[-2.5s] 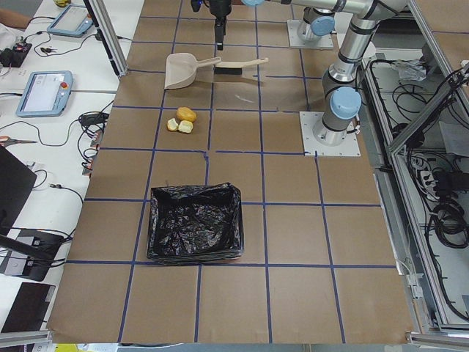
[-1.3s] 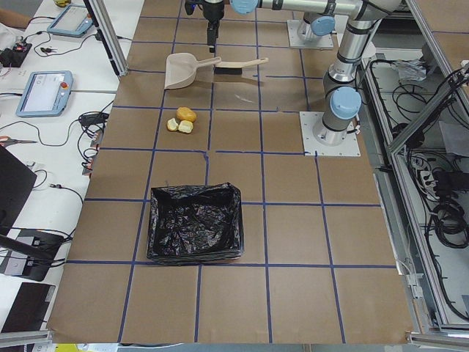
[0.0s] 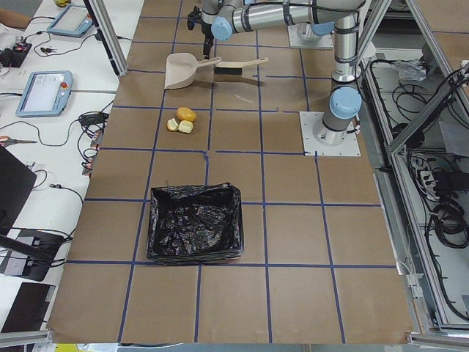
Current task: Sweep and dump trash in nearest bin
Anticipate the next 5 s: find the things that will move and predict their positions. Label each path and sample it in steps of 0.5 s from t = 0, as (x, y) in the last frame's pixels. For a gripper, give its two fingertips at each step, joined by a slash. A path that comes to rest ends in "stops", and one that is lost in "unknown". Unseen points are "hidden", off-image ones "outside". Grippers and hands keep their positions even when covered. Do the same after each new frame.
beige dustpan: (185, 70) (185, 70) (185, 70) (185, 70) (184, 70) (179, 68) (174, 66) (170, 68) (167, 76) (171, 90) (174, 105)
robot's left gripper: (207, 60)/(211, 47) (209, 66)/(211, 53) (210, 69)/(212, 57) (212, 69)/(213, 58) (212, 69)/(213, 61) (211, 65)/(212, 61) (205, 64)/(206, 59) (197, 69)/(198, 64) (197, 79)/(200, 74) (201, 93)/(205, 88) (202, 118)/(208, 114)
robot's right gripper: outside outside outside outside outside outside outside outside (230, 11)/(230, 1) (238, 30)/(237, 20) (248, 53)/(246, 42)

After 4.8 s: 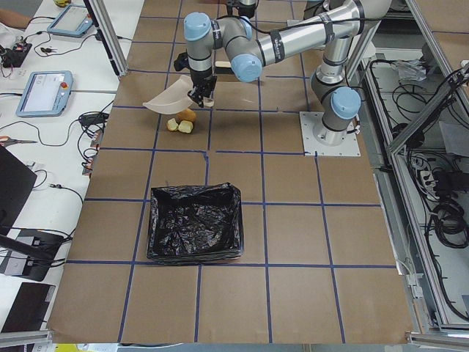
beige dustpan: (174, 98) (174, 115) (174, 133) (172, 142) (174, 145) (179, 146) (183, 146) stops
beige hand brush with black bristles: (236, 67) (236, 67) (236, 67) (236, 67) (234, 66) (232, 65) (225, 58) (218, 56) (212, 61) (211, 73) (212, 86)
robot's left gripper: (202, 108)/(207, 103) (201, 133)/(207, 128) (197, 148)/(205, 145) (188, 159)/(196, 156) (185, 164)/(193, 162) (184, 167)/(192, 165) (186, 170)/(194, 168) stops
robot's right gripper: (244, 46)/(243, 35) (251, 60)/(249, 50) (255, 68)/(252, 59) (255, 69)/(253, 61) (254, 67)/(254, 64) (251, 66)/(250, 63) (243, 58)/(243, 55) (238, 55)/(239, 52) (227, 65)/(230, 62) (230, 79)/(233, 75) (229, 91)/(231, 86)

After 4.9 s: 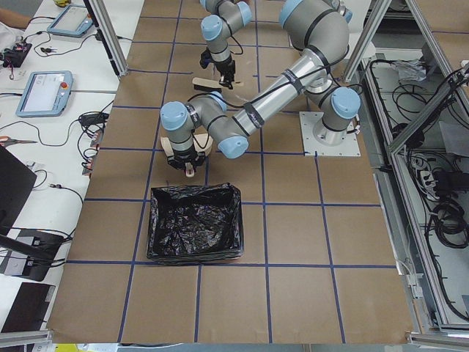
beige hand brush with black bristles: (213, 85) (208, 91) (203, 97) (199, 103) (195, 109) (191, 114) (188, 119) (186, 117) (187, 108) (188, 98) (193, 75)
robot's left gripper: (187, 172)/(195, 171) (187, 172)/(195, 171) (186, 171)/(194, 170) (186, 171)/(194, 170) (186, 171)/(194, 170) (186, 171)/(194, 170) (186, 171)/(194, 170) (187, 170)/(195, 168) (188, 168)/(196, 166) (187, 166)/(195, 164) (187, 162)/(195, 160)
robot's right gripper: (230, 89)/(232, 85) (226, 95)/(228, 91) (222, 99)/(224, 95) (215, 107)/(216, 103) (210, 111)/(211, 107) (211, 114)/(210, 111) (207, 116)/(205, 113) (206, 115)/(203, 112) (208, 110)/(206, 107) (206, 94)/(205, 90) (210, 70)/(209, 66)

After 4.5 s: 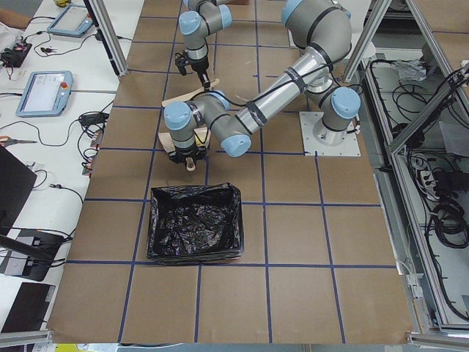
beige dustpan: (185, 143) (181, 140) (178, 146) (175, 154) (179, 169) (199, 197) (207, 218) (209, 229) (209, 232) (208, 235) (204, 230)
beige hand brush with black bristles: (188, 98) (193, 74) (207, 66) (223, 60) (234, 59) (237, 65) (236, 70) (236, 71) (237, 70) stops
orange-brown potato: hidden (177, 131) (174, 139) (171, 147) (175, 163) (193, 191) (200, 208) (203, 216) stops
pale yellow food chunk: hidden (177, 141) (175, 150) (174, 161) (180, 179) (201, 209) (208, 227) (210, 236) (209, 238) (207, 240) hidden
pale yellow food chunk: (194, 140) (192, 137) (190, 142) (188, 149) (194, 163) (214, 189) (221, 206) (220, 211) (213, 205) (205, 200) hidden
robot's left gripper: (187, 166)/(195, 164) (187, 162)/(195, 160) (191, 166)/(199, 163) (196, 173)/(203, 168) (211, 196)/(218, 190) (240, 222)/(246, 214) (254, 243)/(260, 235) (248, 250)/(254, 242) (244, 253)/(251, 246) (244, 253)/(251, 246) (236, 238)/(245, 232)
robot's right gripper: (206, 93)/(205, 90) (211, 70)/(210, 66) (235, 57)/(235, 53) (251, 55)/(251, 52) (254, 57)/(254, 54) (257, 65)/(256, 61) (256, 71)/(256, 68) (254, 73)/(254, 69) (256, 68)/(256, 65) stops

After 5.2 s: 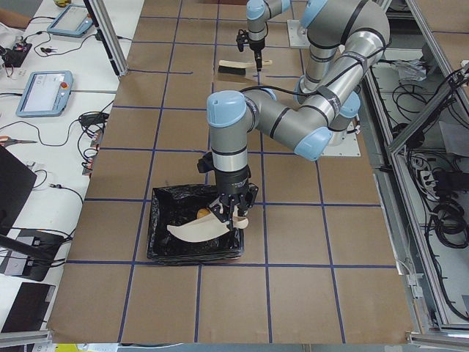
beige dustpan: (202, 228) (196, 211) (189, 194) (182, 171) (174, 140) (166, 110) (161, 86) (163, 74) (165, 63) (170, 63) (173, 62)
robot's left gripper: (231, 230)/(241, 224) (227, 228)/(237, 223) (228, 216)/(237, 211) (207, 182)/(216, 177) (189, 144)/(197, 139) (185, 115)/(192, 110) (187, 89)/(191, 85) (190, 71)/(194, 66) (192, 66)/(195, 61) (197, 65)/(199, 61) (199, 64)/(200, 60)
robot's right gripper: (258, 72)/(257, 60) (253, 68)/(252, 56) (239, 43)/(238, 31) (226, 12)/(224, 2) outside outside stops

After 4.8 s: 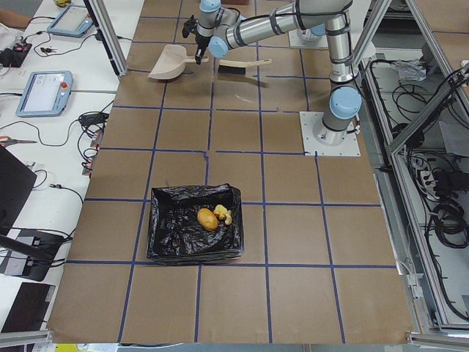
beige dustpan: (172, 62) (174, 61) (178, 60) (181, 62) stops
robot's left gripper: (199, 65)/(200, 60) (201, 63)/(202, 59) (205, 62)/(206, 58) (208, 63)/(209, 59) (208, 65)/(210, 59) (197, 69)/(201, 57) (200, 73)/(203, 59) (216, 61)/(218, 47) (219, 48)/(221, 33) (219, 51)/(221, 37) (217, 52)/(219, 38)

